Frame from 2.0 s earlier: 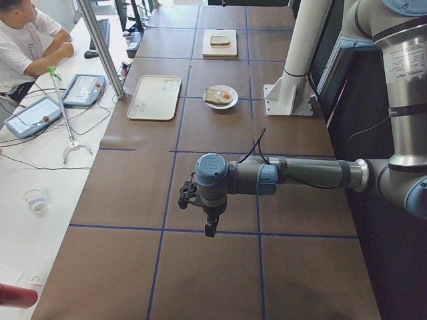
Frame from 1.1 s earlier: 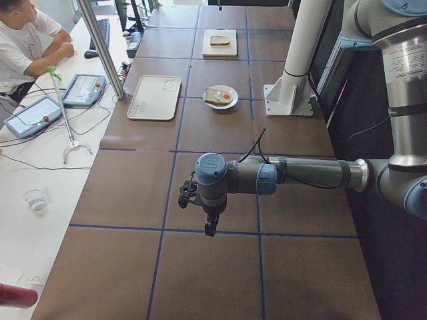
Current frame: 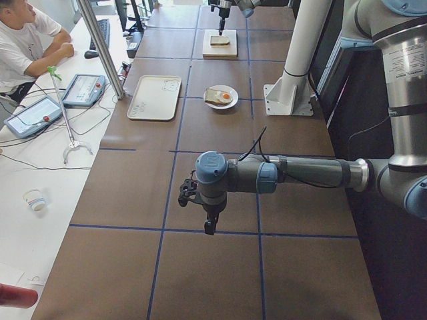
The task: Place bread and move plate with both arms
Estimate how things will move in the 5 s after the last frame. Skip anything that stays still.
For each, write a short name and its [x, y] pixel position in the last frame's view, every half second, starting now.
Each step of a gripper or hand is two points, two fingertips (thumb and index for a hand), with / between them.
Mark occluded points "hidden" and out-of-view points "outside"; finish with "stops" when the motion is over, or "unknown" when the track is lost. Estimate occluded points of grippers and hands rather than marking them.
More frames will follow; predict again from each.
plain bread slice: [220, 41] [220, 41] [220, 41] [220, 41] [220, 42] [218, 45] [214, 50] [209, 55] [209, 67] [214, 83] [216, 90]
robot's right gripper: [220, 36]/[220, 33] [224, 37]/[223, 34] [224, 39]/[223, 36] [224, 39]/[223, 37] [223, 39]/[223, 38] [223, 38]/[223, 38] [221, 37]/[221, 37] [212, 40]/[211, 40] [211, 59]/[211, 59] [216, 74]/[216, 74] [219, 82]/[219, 82]

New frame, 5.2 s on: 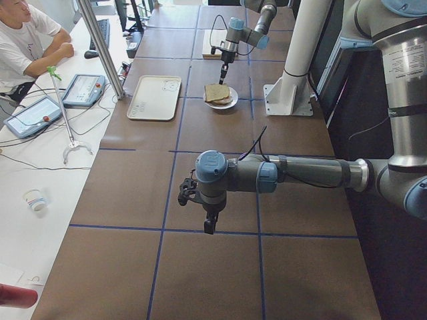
robot's left gripper: [212, 230]/[219, 207] [212, 230]/[219, 207] [212, 230]/[218, 207] [207, 226]/[214, 204] [190, 216]/[201, 195] [184, 206]/[197, 186] [196, 174]/[203, 154] [202, 142]/[203, 124] [213, 120]/[210, 104] [223, 114]/[221, 99] [225, 112]/[223, 102]
robot's right gripper: [220, 83]/[220, 83] [223, 85]/[223, 85] [222, 85]/[223, 84] [213, 72]/[215, 66] [205, 43]/[203, 37] [213, 19]/[209, 13] [225, 6]/[222, 1] stops

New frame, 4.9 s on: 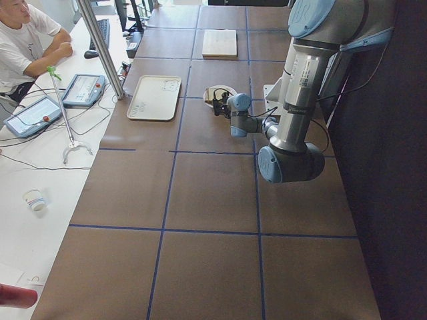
plain bread slice: [219, 95] [218, 92] [216, 89] [211, 88] [190, 88] [168, 89] [154, 90] stops
white round plate: [221, 97] [220, 95] [218, 92] [214, 90] [192, 91] [171, 92] [157, 93] stops
bread slice with fried egg: [218, 97] [217, 95] [216, 92] [211, 90] [189, 91] [168, 92] [154, 93] stops
person's hand: [67, 43]/[71, 45] [67, 43]/[71, 45] [67, 43]/[71, 45] [67, 42]/[71, 45] [68, 42]/[72, 44] [68, 41]/[72, 43] [74, 43]/[80, 45] [86, 49]/[93, 51] stops
robot's left gripper: [225, 113]/[223, 101] [224, 108]/[224, 105] [224, 105]/[224, 104] [219, 95]/[219, 94] [195, 87]/[195, 86] [169, 92]/[169, 91] [165, 100]/[164, 99] [166, 102]/[161, 92] [177, 108]/[171, 93] [183, 132]/[184, 116] [182, 171]/[191, 156]

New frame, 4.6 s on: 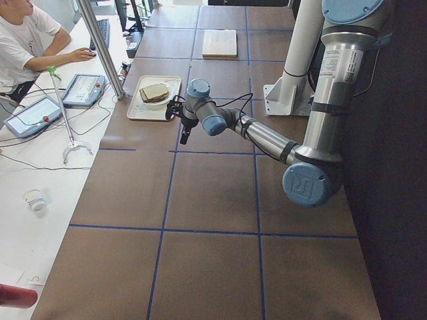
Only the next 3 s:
robot's left gripper: [183, 143]/[187, 128] [183, 183]/[193, 166] [202, 223]/[211, 202] [215, 236]/[221, 213] stops

